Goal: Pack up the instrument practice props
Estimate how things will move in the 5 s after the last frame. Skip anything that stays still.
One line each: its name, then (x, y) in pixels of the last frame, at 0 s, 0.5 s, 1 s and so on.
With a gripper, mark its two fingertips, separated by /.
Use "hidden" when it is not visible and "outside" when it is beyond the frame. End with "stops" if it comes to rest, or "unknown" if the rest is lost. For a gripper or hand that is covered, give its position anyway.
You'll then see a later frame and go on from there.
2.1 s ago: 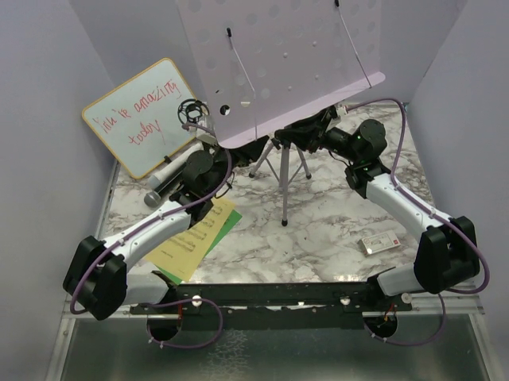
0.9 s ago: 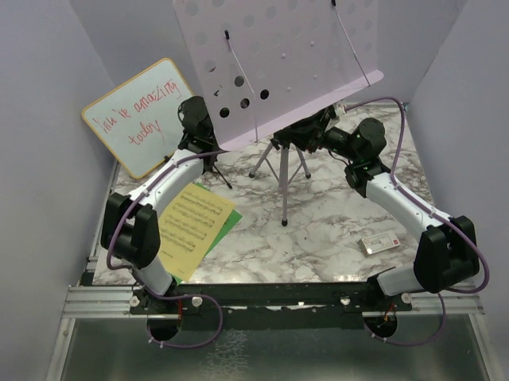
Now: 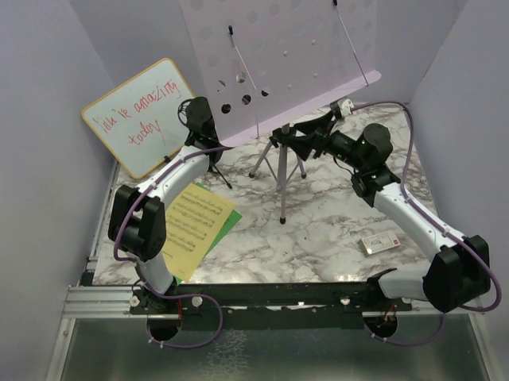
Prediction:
lilac perforated music stand with tripod: (278, 72) (277, 73) (275, 73) (278, 72) (278, 73) (281, 76) (259, 81) (263, 79) (262, 76) (261, 73) (264, 70)
robot's left gripper: (292, 104)/(293, 108) (290, 104)/(292, 108) (290, 104)/(291, 108) (293, 104)/(294, 108) (292, 106)/(294, 109) (291, 112)/(294, 115) (279, 110)/(282, 113) (278, 111)/(282, 114) (276, 109)/(281, 112) (278, 105)/(282, 107) (280, 104)/(284, 106)
robot's right gripper: (284, 138)/(294, 126) (282, 171)/(292, 163) (279, 170)/(282, 168) (280, 167)/(281, 166) (279, 165)/(280, 164) (277, 164)/(278, 162) (272, 163)/(274, 161) (270, 161)/(281, 151) (261, 154)/(280, 136) (256, 149)/(274, 135) (259, 147)/(271, 139)

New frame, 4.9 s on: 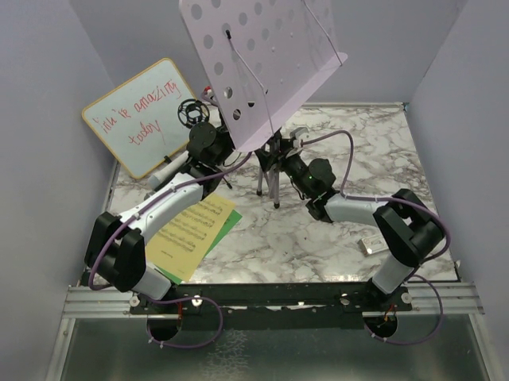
lilac perforated music stand with tripod: (262, 71) (281, 73) (317, 82) (312, 101) (304, 129) (304, 146) (305, 155) (310, 158) (315, 161) (309, 161) (306, 161)
robot's left gripper: (278, 103)/(282, 106) (287, 111)/(291, 113) (313, 129)/(316, 131) (311, 141)/(314, 142) (306, 164)/(309, 163) (306, 182)/(309, 180) (309, 183)/(312, 181) (301, 191)/(307, 186) (271, 180)/(281, 175) (216, 171)/(240, 168) (178, 171)/(208, 168)
robot's right gripper: (256, 146)/(272, 137) (267, 156)/(279, 149) (278, 172)/(290, 166) (280, 195)/(290, 193) (285, 217)/(294, 217) (292, 228)/(302, 230) (294, 227)/(304, 229) (299, 222)/(309, 225) (298, 221)/(310, 223) (295, 218)/(309, 221) (301, 212)/(325, 218)

